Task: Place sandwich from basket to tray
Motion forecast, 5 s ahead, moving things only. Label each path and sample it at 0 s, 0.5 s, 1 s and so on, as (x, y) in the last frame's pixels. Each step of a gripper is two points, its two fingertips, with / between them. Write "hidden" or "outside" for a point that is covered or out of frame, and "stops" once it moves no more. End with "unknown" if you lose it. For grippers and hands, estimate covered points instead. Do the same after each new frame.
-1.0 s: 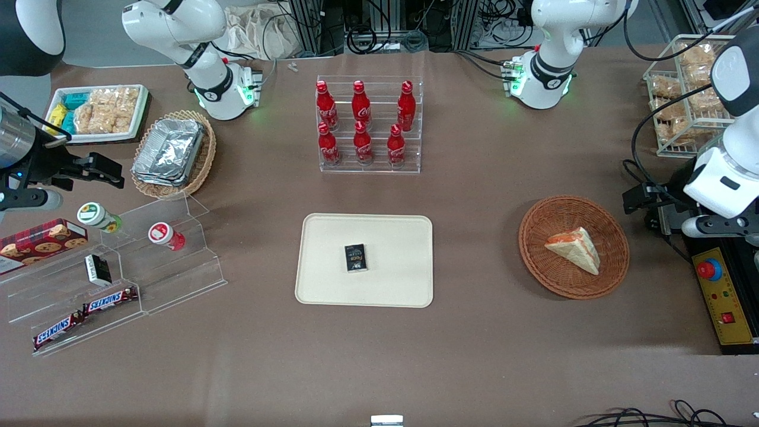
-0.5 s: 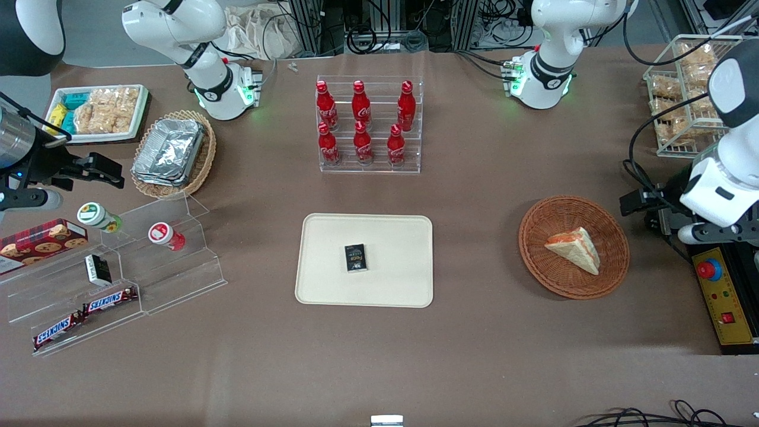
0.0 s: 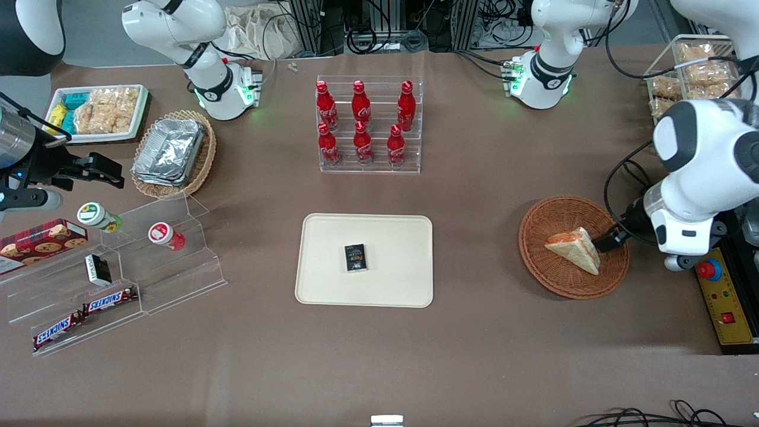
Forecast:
triangular wrapped sandwich: (575, 249) (575, 249) (575, 249) (575, 249) (582, 253) (547, 251) (501, 249) hidden hidden hidden hidden
gripper: (601, 249)/(627, 226) (589, 263)/(605, 234) (579, 262)/(593, 234) (574, 259)/(585, 236) (584, 260)/(589, 249) (604, 245)/(610, 239) (519, 240)/(527, 237) (427, 261)/(435, 260) (409, 260)/(416, 259) (403, 264)/(427, 259) (439, 267)/(474, 256)

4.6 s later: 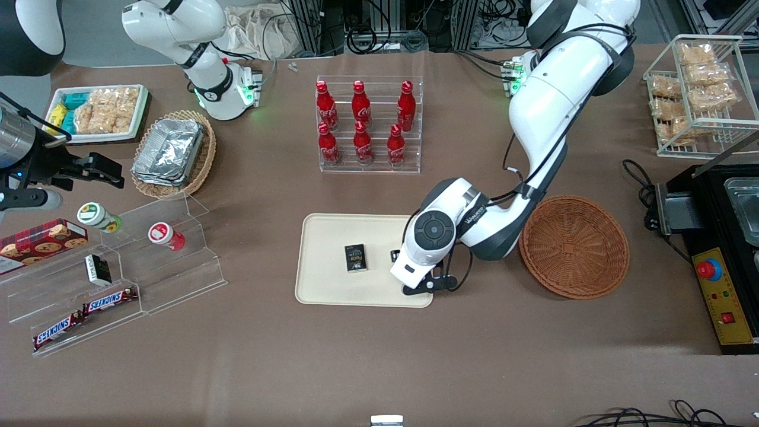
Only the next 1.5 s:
gripper: (403, 264)/(433, 258) (462, 268)/(498, 254) (518, 246)/(557, 229) (588, 232)/(628, 219)

